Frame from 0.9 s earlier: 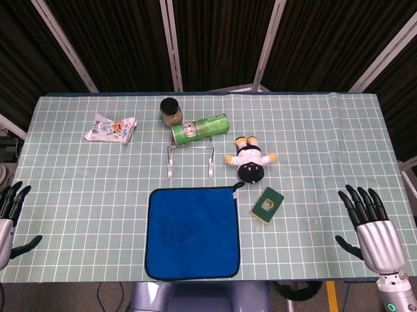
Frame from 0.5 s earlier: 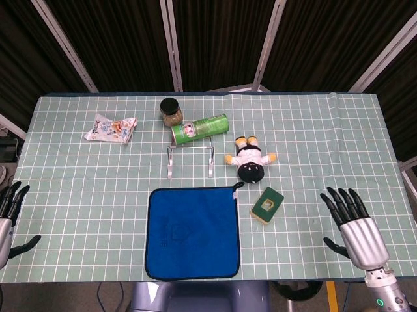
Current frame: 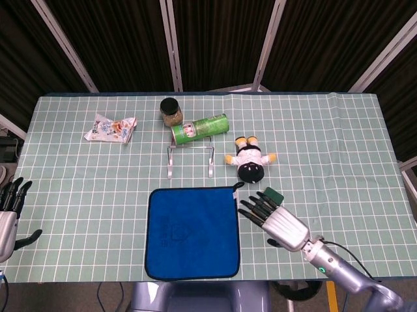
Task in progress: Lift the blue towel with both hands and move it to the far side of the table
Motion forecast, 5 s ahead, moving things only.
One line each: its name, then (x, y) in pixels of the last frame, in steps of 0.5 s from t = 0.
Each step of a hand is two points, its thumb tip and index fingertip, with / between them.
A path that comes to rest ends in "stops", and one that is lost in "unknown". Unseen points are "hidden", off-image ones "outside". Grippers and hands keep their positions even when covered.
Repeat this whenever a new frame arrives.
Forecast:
left robot hand: (41, 231)/(31, 181) (40, 230)/(30, 181) (40, 230)/(31, 182) (41, 230)/(32, 182) (41, 230)/(32, 182) (47, 229)/(41, 181) (102, 225)/(114, 195) (137, 231)/(154, 211) (147, 233)/(163, 216) (154, 232)/(168, 216) (158, 230)/(172, 217)
right robot hand: (268, 240)/(238, 210) (240, 233)/(213, 216) (231, 229)/(205, 215) (225, 228)/(199, 214) (221, 227)/(208, 219) (219, 226)/(212, 220) (219, 225)/(210, 219) (219, 224)/(211, 217) stops

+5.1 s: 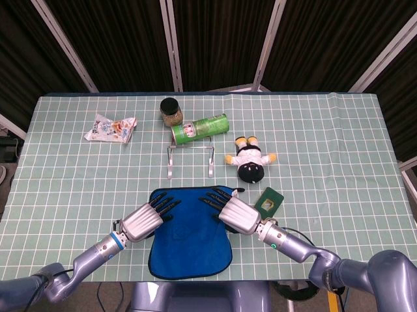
blue towel: (192, 232) (193, 231) (194, 221) (194, 192) (192, 160) (193, 150) (192, 156) (192, 159) stops
left robot hand: (159, 230)/(173, 217) (163, 226)/(173, 217) (163, 215)/(172, 206) (161, 182)/(168, 174) (156, 151)/(161, 143) (152, 141)/(156, 134) (150, 147)/(153, 140) (150, 150)/(153, 143) (149, 155)/(156, 131) (137, 161)/(143, 122) (101, 178)/(98, 132)
right robot hand: (221, 223)/(212, 215) (221, 222)/(212, 215) (219, 215)/(211, 208) (216, 182)/(207, 173) (220, 145)/(213, 136) (228, 134)/(221, 126) (231, 142)/(225, 135) (231, 147)/(225, 140) (230, 154)/(221, 133) (235, 154)/(225, 128) (279, 177)/(276, 140)

